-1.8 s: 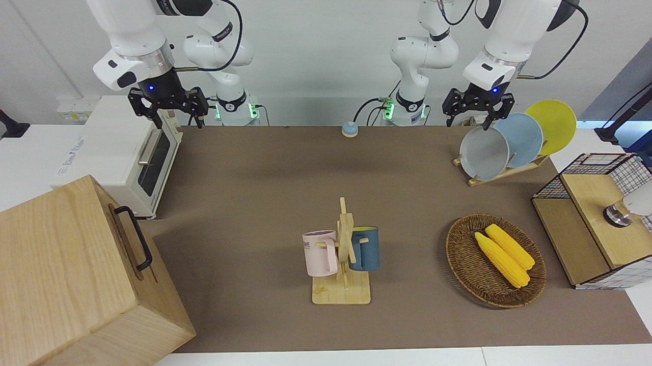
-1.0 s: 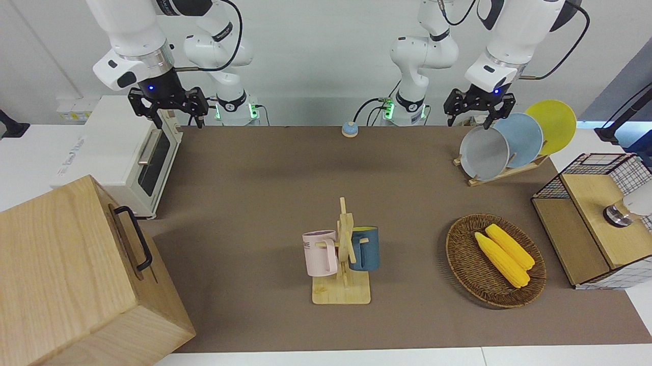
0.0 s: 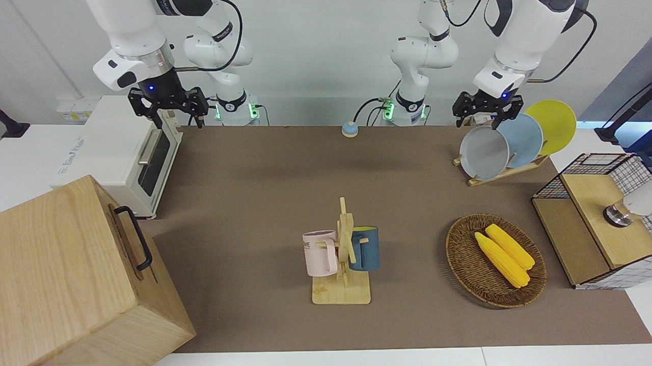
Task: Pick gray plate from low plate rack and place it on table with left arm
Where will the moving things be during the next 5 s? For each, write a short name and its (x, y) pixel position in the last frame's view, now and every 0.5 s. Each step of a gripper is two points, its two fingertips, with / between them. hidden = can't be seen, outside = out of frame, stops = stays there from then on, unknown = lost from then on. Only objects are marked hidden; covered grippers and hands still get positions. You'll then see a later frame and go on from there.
robot's left gripper: (463, 125)/(496, 127) (480, 124)/(513, 126) (491, 124)/(522, 125) (486, 132)/(515, 133) (483, 139)/(512, 139) (483, 143)/(512, 143) (481, 146)/(509, 146) (478, 148)/(505, 148) (486, 151)/(493, 151) (490, 150)/(494, 150) (495, 140)/(497, 140)

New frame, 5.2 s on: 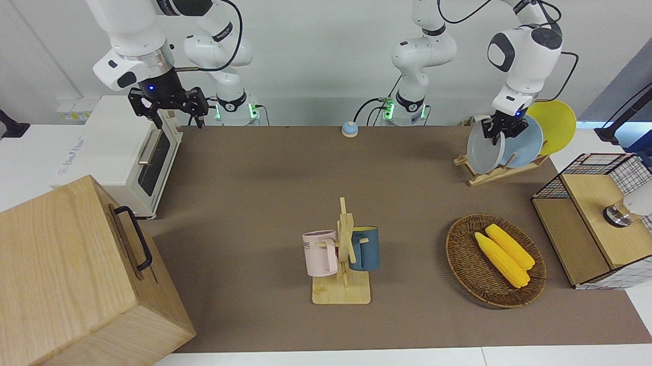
gray plate: (485, 146) (472, 112) (442, 107) (438, 107) (425, 119) (429, 138) (419, 146) (416, 152) (416, 154) (416, 158) (416, 164)
robot's left gripper: (494, 131)/(496, 131) (481, 107)/(483, 107) (454, 104)/(457, 104) (436, 110)/(438, 110) (432, 127)/(434, 128) (437, 142)/(439, 143) (428, 149)/(429, 150) (425, 156)/(426, 157) (423, 156)/(431, 161) (425, 153)/(443, 165) (434, 155)/(454, 167)

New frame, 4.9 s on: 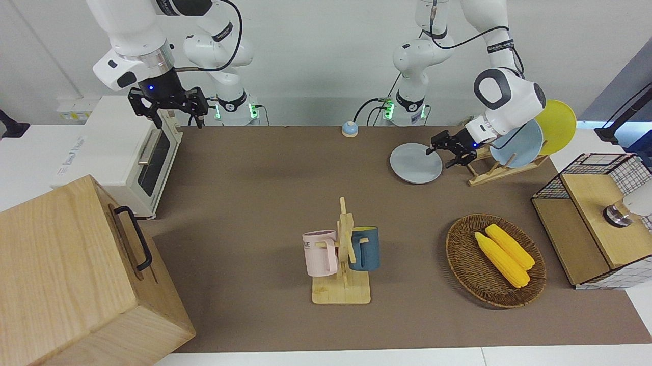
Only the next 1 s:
robot's left gripper: (431, 155)/(450, 167) (445, 150)/(468, 160) (462, 128)/(491, 134)

